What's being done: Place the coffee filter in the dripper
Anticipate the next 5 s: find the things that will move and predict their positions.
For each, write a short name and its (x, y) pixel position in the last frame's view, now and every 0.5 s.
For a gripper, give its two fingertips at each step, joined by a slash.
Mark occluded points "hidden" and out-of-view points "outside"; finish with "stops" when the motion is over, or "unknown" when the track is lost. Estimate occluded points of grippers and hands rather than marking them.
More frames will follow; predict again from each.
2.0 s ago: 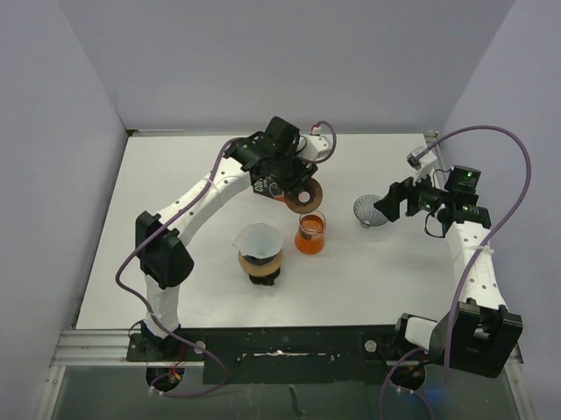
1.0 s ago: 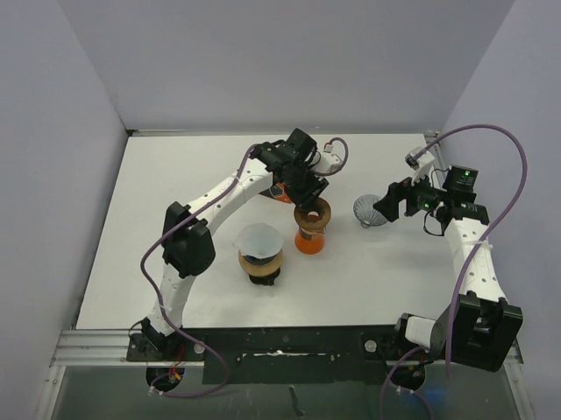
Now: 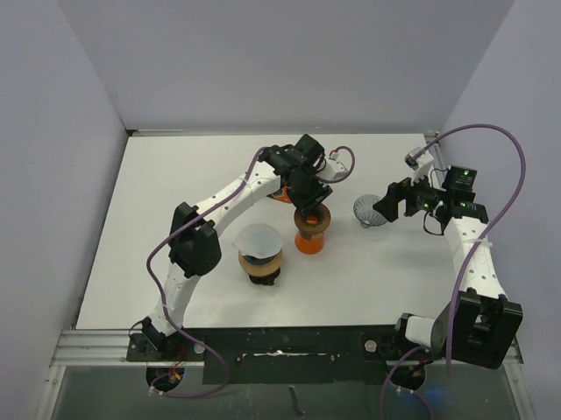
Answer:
ribbed glass dripper cone: (371, 211) (371, 211) (371, 211) (371, 211) (371, 211) (372, 210) (372, 211) (371, 211) (372, 209) (367, 183) (331, 194)
robot's left gripper: (304, 206)/(310, 213) (302, 205)/(310, 217) (300, 193)/(310, 208) (278, 169)/(290, 185) (258, 156)/(274, 173) (249, 153)/(269, 173) (249, 151)/(268, 173) (249, 151)/(268, 172) (249, 151)/(267, 173) (258, 146)/(274, 172) (268, 157)/(277, 185)
robot's right gripper: (375, 205)/(395, 192) (375, 205)/(396, 192) (377, 205)/(398, 193) (384, 208)/(405, 200) (387, 211)/(401, 208) (380, 206)/(388, 205) (380, 206)/(383, 205) (380, 210)/(384, 210) (383, 206)/(384, 206) (377, 173)/(378, 173) (335, 184)/(335, 183)

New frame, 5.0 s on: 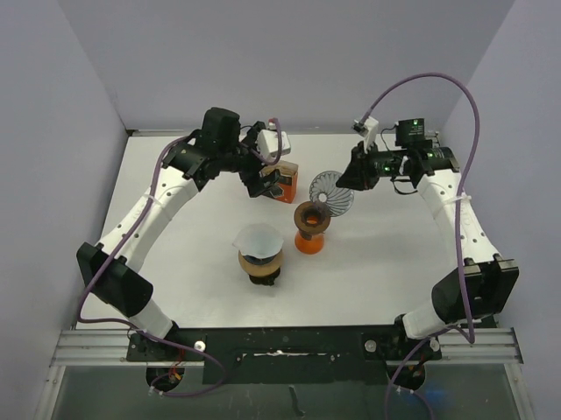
ribbed glass dripper cone: (331, 193) (321, 203) stops
robot's left gripper: (268, 156)/(277, 184) (271, 162)/(276, 191) (285, 178)/(283, 207) (306, 201)/(299, 223) (309, 213)/(304, 226) (306, 218)/(304, 223) (304, 219)/(303, 222) (305, 216)/(302, 223) stops
robot's right gripper: (338, 183)/(338, 182) (325, 194)/(325, 193) (324, 198)/(325, 198) (324, 197)/(325, 196) (324, 198)/(324, 198) stops

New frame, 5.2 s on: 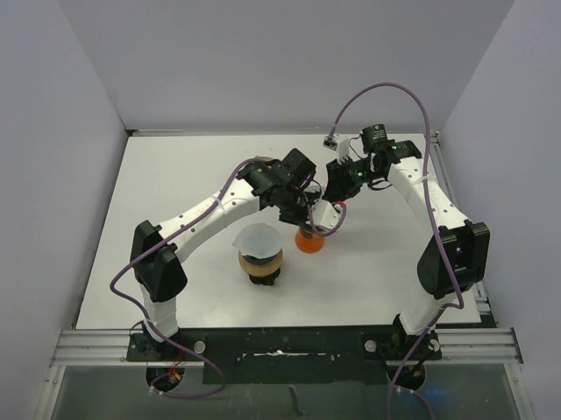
robot's left gripper: (306, 214)/(304, 221) (308, 218)/(306, 221) (308, 217)/(306, 222) (309, 214)/(305, 224) (310, 217)/(308, 222) (311, 222)/(310, 224) stops

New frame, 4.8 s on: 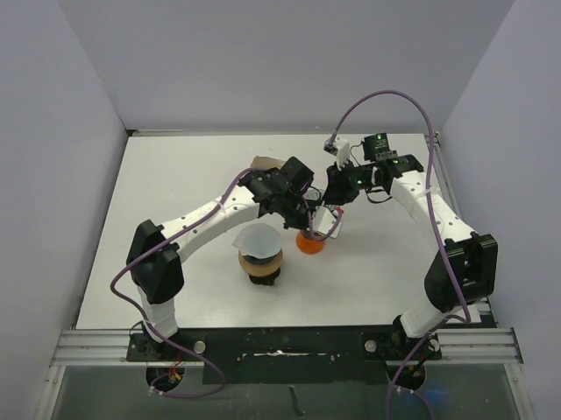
orange and black coffee filter box: (274, 180) (274, 180) (274, 180) (274, 180) (274, 180) (274, 180) (274, 180) (274, 180) (274, 180) (268, 182) (259, 183)
robot's left gripper: (313, 226)/(312, 228) (312, 226)/(311, 228) (309, 221)/(308, 225) (304, 214)/(301, 225) (303, 209)/(299, 227) (290, 191)/(287, 211) (256, 152)/(262, 170) (259, 154)/(264, 168) (263, 168)/(264, 179) (261, 174)/(261, 176) (259, 175)/(259, 175)
robot's right gripper: (323, 202)/(324, 201) (322, 201)/(323, 200) (322, 203)/(324, 201) (323, 205)/(327, 200) (322, 198)/(330, 189) (333, 184)/(343, 175) (351, 180)/(362, 171) (365, 196)/(376, 188) (371, 207)/(382, 200) stops

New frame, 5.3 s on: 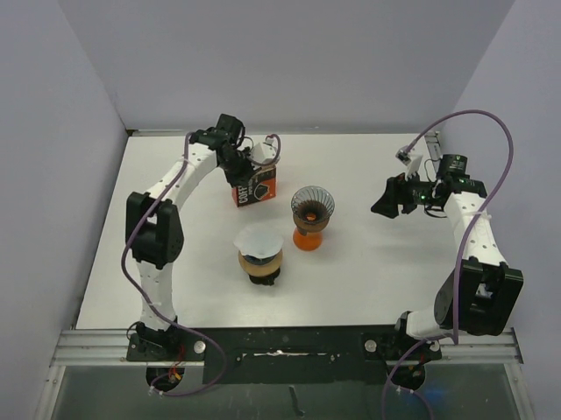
orange and black coffee filter box: (253, 185) (232, 200) (226, 207) stops
robot's left gripper: (246, 184)/(246, 184) (229, 203)/(229, 203) (218, 202)/(225, 208) (220, 181)/(226, 185) (224, 185)/(227, 187) (227, 181)/(229, 183) (228, 181)/(229, 182) (228, 182)/(228, 182) (230, 182)/(230, 182) (229, 174)/(229, 174) (230, 179)/(231, 179)
robot's right gripper: (373, 208)/(384, 201) (371, 217)/(383, 210) (373, 216)/(386, 209) (375, 218)/(387, 211) stops

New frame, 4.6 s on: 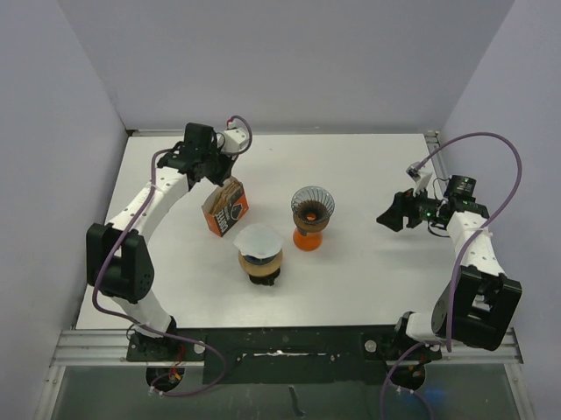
robot's left gripper: (229, 174)/(229, 174) (230, 179)/(231, 180) (229, 178)/(230, 179) (232, 181)/(233, 182) (231, 182)/(231, 182) (230, 179)/(230, 179) (229, 175)/(229, 175) (236, 180)/(238, 182) (226, 174)/(231, 178) (224, 176)/(228, 179) (223, 179)/(225, 181)

